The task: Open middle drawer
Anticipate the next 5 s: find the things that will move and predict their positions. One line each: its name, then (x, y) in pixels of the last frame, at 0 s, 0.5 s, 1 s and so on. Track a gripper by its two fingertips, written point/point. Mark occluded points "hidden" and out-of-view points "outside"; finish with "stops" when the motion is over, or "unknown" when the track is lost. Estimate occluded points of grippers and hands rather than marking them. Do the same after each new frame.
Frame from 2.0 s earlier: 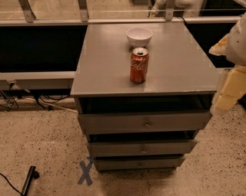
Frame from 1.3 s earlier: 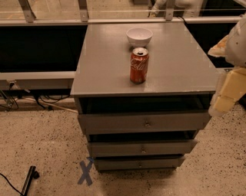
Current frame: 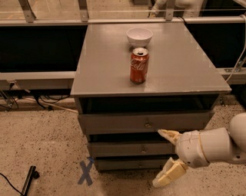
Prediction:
robot gripper: (159, 131)/(155, 184) (172, 133)/(163, 186) (185, 142)/(170, 192) (189, 146)/(176, 194) (183, 142)/(174, 190) (176, 142)/(174, 187) (176, 143)/(175, 187) (172, 142)/(175, 184) (166, 141)/(174, 179) (165, 140)/(171, 171) (164, 139)/(167, 163)

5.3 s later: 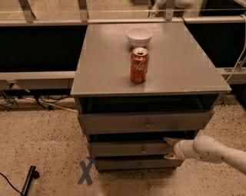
gray middle drawer: (142, 146) (142, 148) (143, 149) (143, 150) (143, 150) (143, 150) (143, 150) (143, 151) (143, 153) stops
robot gripper: (164, 139)/(165, 157) (167, 146)/(169, 164) (170, 154)/(174, 171) (171, 154)/(177, 180) (170, 146)/(176, 183) (167, 142)/(175, 181) (166, 144)/(172, 176) (167, 148)/(169, 171) (169, 152)/(170, 169) (170, 152)/(172, 170) (171, 153)/(175, 171)

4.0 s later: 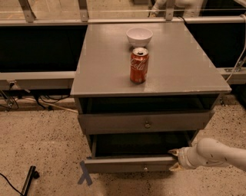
gray middle drawer: (143, 153) (143, 154) (143, 155) (143, 155) (143, 155) (143, 155) (143, 155) (144, 159) (145, 163) (145, 165) (145, 165)
robot gripper: (169, 152)/(170, 169) (170, 152)/(172, 170) (171, 153)/(175, 171) (170, 153)/(174, 166) (167, 149)/(168, 152) (165, 150)/(165, 153) (163, 152)/(164, 155) (168, 160)/(169, 163) (176, 167)/(177, 171) (180, 172)/(180, 176) (181, 174)/(181, 178)

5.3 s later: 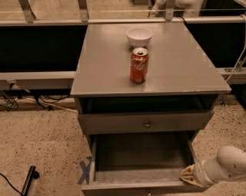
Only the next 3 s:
robot gripper: (181, 174)/(181, 178) (181, 174)/(181, 178) (181, 174)/(181, 178) (180, 171)/(180, 178) (182, 170)/(182, 178) (185, 170)/(185, 176) (188, 170)/(188, 174)

